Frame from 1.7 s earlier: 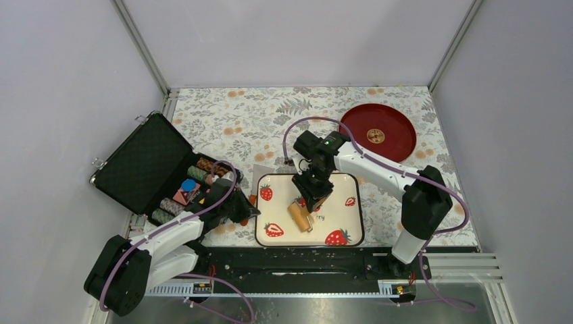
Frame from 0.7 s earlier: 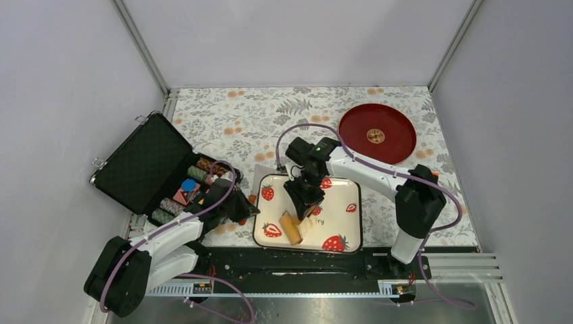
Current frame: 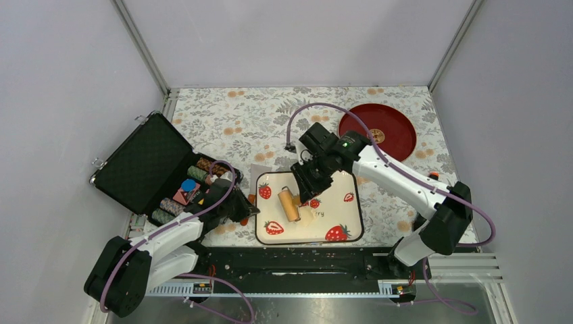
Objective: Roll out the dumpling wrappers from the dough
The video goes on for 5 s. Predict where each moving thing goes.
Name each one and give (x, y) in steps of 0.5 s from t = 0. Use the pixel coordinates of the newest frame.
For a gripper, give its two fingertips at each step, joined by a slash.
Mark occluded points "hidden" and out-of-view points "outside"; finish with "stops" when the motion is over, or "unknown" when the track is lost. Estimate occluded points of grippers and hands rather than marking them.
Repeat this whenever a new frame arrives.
wooden dough roller: (300, 200) (308, 202) (316, 204) (315, 204) (316, 204) (317, 204) (318, 204) stops
robot's right gripper: (302, 201)/(308, 197) (317, 202)/(323, 198) (316, 203)/(323, 199) (316, 204)/(323, 200) (316, 205)/(323, 202) (318, 204)/(325, 201) (321, 203)/(328, 201) (322, 203)/(329, 201) stops

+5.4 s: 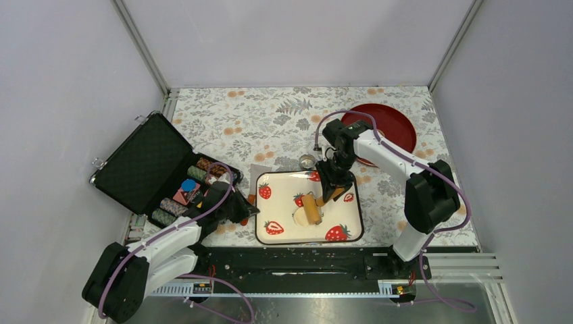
wooden dough roller: (322, 204) (324, 204) (327, 202) (329, 201) (337, 200) (349, 199) (351, 194) (336, 183) (325, 185) (323, 201) (319, 209)
robot's right gripper: (327, 201)/(336, 200) (329, 201)/(338, 200) (333, 200)/(343, 199) (335, 200)/(346, 199) (337, 200)/(348, 199) (355, 199)/(366, 197) (354, 192)/(363, 189) (332, 180)/(341, 178) (321, 189)/(328, 191) (322, 199)/(328, 203) (317, 207)/(324, 211)

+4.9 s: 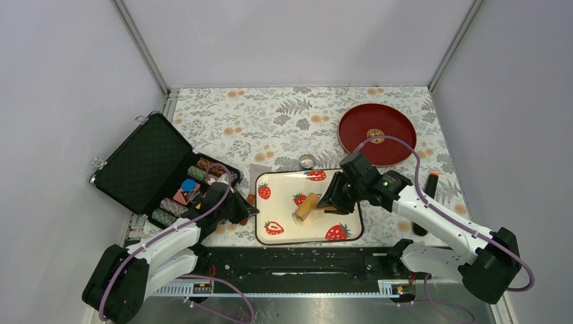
wooden dough roller: (319, 209) (320, 213) (318, 214) (315, 214) (314, 214) (311, 213) (308, 211) (304, 208) (306, 205) (319, 200) (323, 210)
robot's right gripper: (318, 205)/(324, 209) (319, 212)/(326, 216) (315, 214)/(322, 217) (315, 217)/(322, 221) (313, 217)/(319, 221) (312, 216)/(318, 220) (310, 214)/(316, 218) (307, 214)/(312, 218) (304, 204)/(310, 207) (319, 202)/(325, 207) (318, 210)/(324, 215)

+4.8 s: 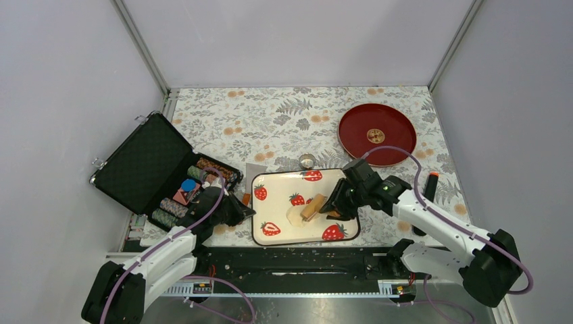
wooden dough roller: (324, 210) (321, 210) (318, 214) (316, 218) (316, 219) (314, 216) (314, 216) (311, 213) (315, 215) stops
robot's right gripper: (320, 211)/(327, 216) (316, 211)/(323, 216) (314, 214)/(320, 219) (315, 221)/(320, 227) (313, 221)/(317, 228) (312, 222)/(316, 228) (311, 219)/(315, 225) (311, 216)/(314, 223) (319, 224)/(323, 230) (312, 214)/(316, 219) (320, 219)/(325, 224)

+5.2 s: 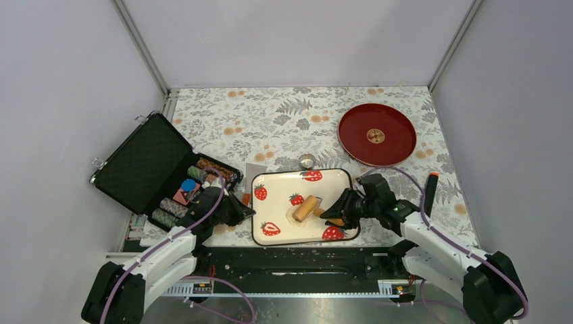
wooden dough roller: (319, 213) (319, 211) (319, 211) (321, 211) (322, 210) (312, 204) (316, 196) (336, 184) (360, 179) (371, 182) (374, 190)
robot's right gripper: (323, 218)/(327, 224) (323, 217)/(328, 223) (327, 220)/(332, 225) (324, 215)/(330, 221) (326, 216)/(333, 221) (316, 211)/(323, 215) (318, 200)/(325, 204) (339, 178)/(343, 183) (369, 171)/(372, 177) (376, 182)/(378, 189) (378, 186)/(386, 205)

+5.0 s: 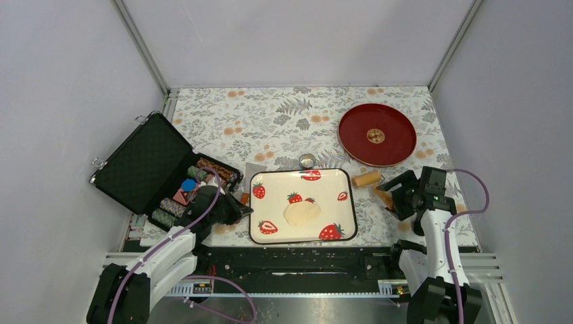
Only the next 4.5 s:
metal ring cutter: (307, 162) (307, 162) (307, 162) (307, 162) (307, 162) (307, 161) (307, 160) (309, 156) (313, 164) (310, 197)
robot's right gripper: (378, 187)/(387, 206) (393, 182)/(407, 202) (368, 184)/(385, 200) (327, 169)/(344, 179) (310, 154)/(323, 160) (313, 159)/(321, 162) (315, 162)/(317, 162) (315, 160)/(316, 160) (323, 162)/(324, 163) (320, 203)/(320, 203)

